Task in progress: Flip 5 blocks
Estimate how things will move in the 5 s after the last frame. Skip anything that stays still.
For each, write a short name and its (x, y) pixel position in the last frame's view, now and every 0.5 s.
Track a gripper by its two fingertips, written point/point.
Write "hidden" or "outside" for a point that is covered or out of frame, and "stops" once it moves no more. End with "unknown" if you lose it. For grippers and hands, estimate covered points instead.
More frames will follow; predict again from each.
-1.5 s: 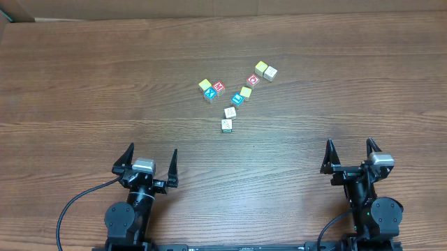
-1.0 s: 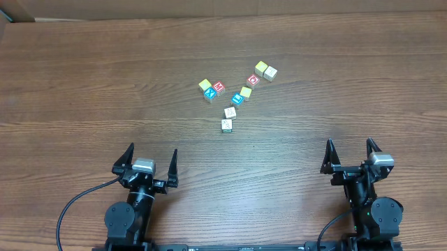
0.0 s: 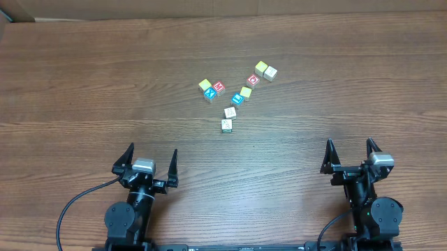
robot's left gripper: (130, 147)/(168, 151) (130, 147)/(168, 151) (130, 147)/(168, 151) (130, 147)/(168, 151) (130, 147)/(168, 151) (130, 147)/(168, 151) (130, 147)/(168, 151) (129, 147)/(167, 151) (137, 148)/(174, 155) (148, 121)/(183, 127) (160, 124)/(192, 120)
robot's right gripper: (330, 140)/(367, 140) (330, 140)/(367, 140) (330, 140)/(367, 140) (330, 140)/(367, 140) (330, 140)/(367, 140) (330, 140)/(367, 140) (330, 140)/(367, 140) (330, 140)/(367, 140) (314, 147)/(351, 132) (297, 126)/(319, 106) (264, 116)/(277, 124)

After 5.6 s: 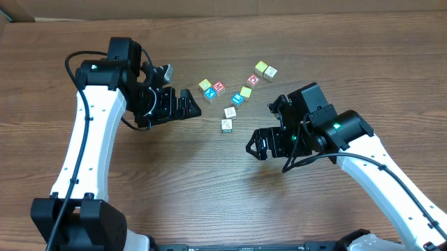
robot's left gripper: (165, 120)/(195, 113) (156, 118)/(187, 110) (153, 118)/(186, 110) (152, 120)/(185, 112) (151, 122)/(184, 114) stops
robot's right gripper: (248, 149)/(277, 147) (233, 149)/(264, 145) (213, 123)/(237, 121) (214, 126)/(234, 126) (218, 123)/(233, 124) (222, 126)/(232, 126) (232, 132)/(240, 132) (244, 148)/(253, 148) (247, 190)/(256, 191) (242, 188)/(250, 189) (245, 186)/(253, 187)

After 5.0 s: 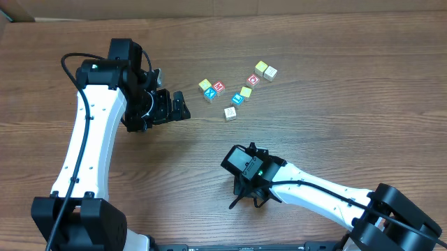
robot's left gripper: (151, 124)/(184, 116) (151, 124)/(184, 116) (151, 125)/(184, 117) (152, 122)/(184, 115) (189, 124)/(218, 125) (175, 124)/(207, 123) (172, 126)/(204, 125) stops
robot's right gripper: (245, 186)/(253, 187) (241, 185)/(257, 187) (251, 157)/(270, 161) (286, 113)/(306, 121) (293, 137)/(304, 140) (281, 195)/(281, 195) (267, 180)/(268, 180) (265, 182)/(265, 182) (256, 188)/(256, 188) (256, 185)/(256, 186) (253, 181)/(253, 182)

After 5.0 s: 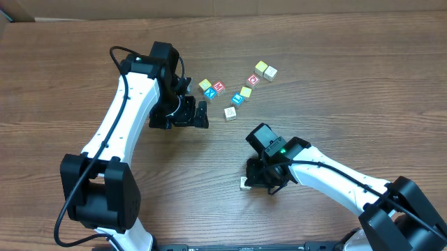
robot's left gripper: (171, 127)/(203, 126) (171, 127)/(203, 127) (210, 118)/(232, 118) (224, 121)/(239, 116) (223, 118)/(237, 114) (222, 116)/(236, 112) (226, 114)/(238, 110) (229, 117)/(235, 115) (209, 101)/(214, 100) (198, 120)/(204, 120) (208, 178)/(212, 177)
robot's right gripper: (253, 181)/(253, 182) (264, 179)/(277, 181) (293, 130)/(316, 138) (294, 134)/(318, 141) (292, 135)/(316, 142) stops

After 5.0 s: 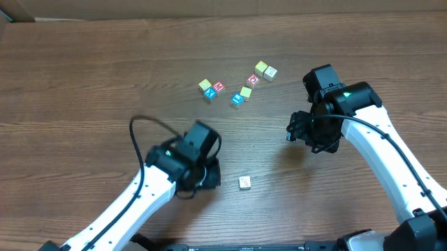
robot's left gripper: (208, 178)/(212, 177) (214, 190)/(217, 189) (230, 192)/(233, 192) (231, 191)/(234, 190) (230, 189)/(233, 189) (226, 187)/(233, 186) (220, 187)/(235, 183) (221, 182)/(235, 178) (209, 179)/(210, 179) (206, 188)/(207, 188) (214, 191)/(214, 191)

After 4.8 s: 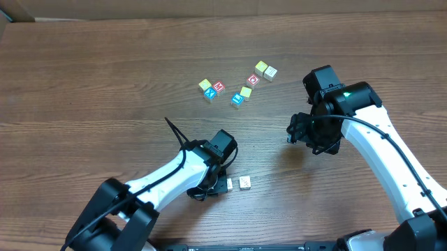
robot's left gripper: (211, 192)/(211, 192) (217, 187)/(217, 187) (219, 185)/(219, 185) (222, 186)/(222, 186) (223, 185)/(223, 185) (224, 183)/(224, 183) (226, 183)/(227, 183) (214, 179)/(218, 178) (201, 129)/(224, 126) (213, 111)/(237, 114) (230, 103)/(254, 113)

